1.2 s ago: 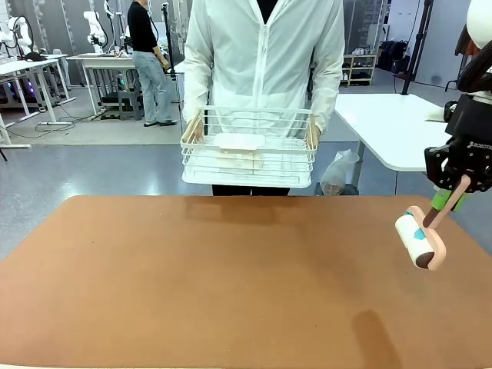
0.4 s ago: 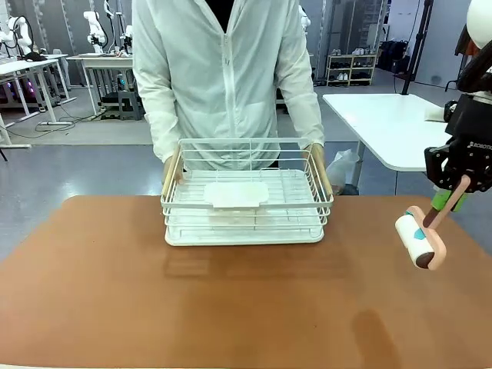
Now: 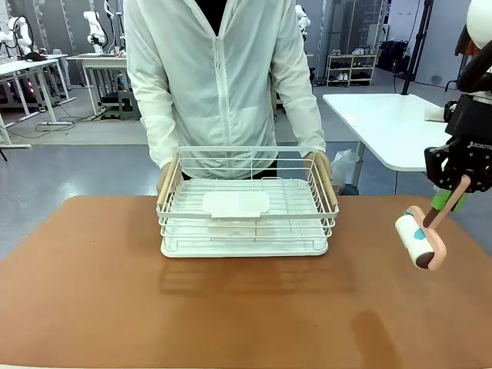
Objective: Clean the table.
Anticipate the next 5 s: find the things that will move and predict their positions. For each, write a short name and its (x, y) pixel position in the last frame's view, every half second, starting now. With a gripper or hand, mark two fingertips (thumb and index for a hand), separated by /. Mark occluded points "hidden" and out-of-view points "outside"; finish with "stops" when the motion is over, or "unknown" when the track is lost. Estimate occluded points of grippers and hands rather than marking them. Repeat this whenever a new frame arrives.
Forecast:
pink lint roller: (427, 230) (427, 230) (427, 230) (427, 230) (426, 229) (414, 213) (403, 202) (397, 206) (391, 210) (387, 215) (385, 220)
human hand on the left: (171, 184)/(161, 198) (167, 188)/(158, 201) (200, 178)/(194, 187) (212, 175)/(208, 183) (209, 175)/(204, 182) (195, 177)/(189, 184) (186, 178)/(181, 186) (189, 178)/(184, 187) (191, 178)/(186, 187) (195, 179)/(190, 189) (197, 180)/(192, 190)
human hand on the right: (311, 177)/(327, 189) (324, 184)/(335, 194) (316, 176)/(320, 184) (324, 177)/(329, 187) (309, 178)/(312, 187) (277, 177)/(278, 186) (260, 177)/(259, 186) (268, 178)/(268, 187) (276, 178)/(276, 187) stops
robot's right gripper: (450, 209)/(439, 207) (450, 209)/(439, 207) (450, 209)/(439, 207) (450, 209)/(439, 207) (450, 209)/(439, 207) (433, 190)/(422, 187) (408, 174)/(402, 169) (400, 186)/(398, 179) (395, 200)/(393, 194) (391, 206)/(390, 199) (390, 212)/(388, 205)

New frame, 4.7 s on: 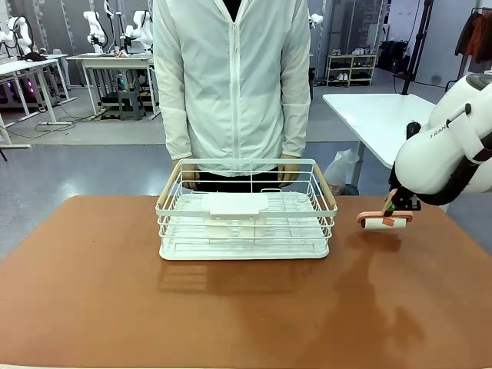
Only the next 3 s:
pink lint roller: (385, 218) (384, 222) (386, 227) (386, 234) stops
robot's right gripper: (390, 207)/(389, 201) (390, 217)/(388, 201) (386, 217)/(382, 194) (407, 208)/(398, 181) (414, 208)/(402, 181) stops

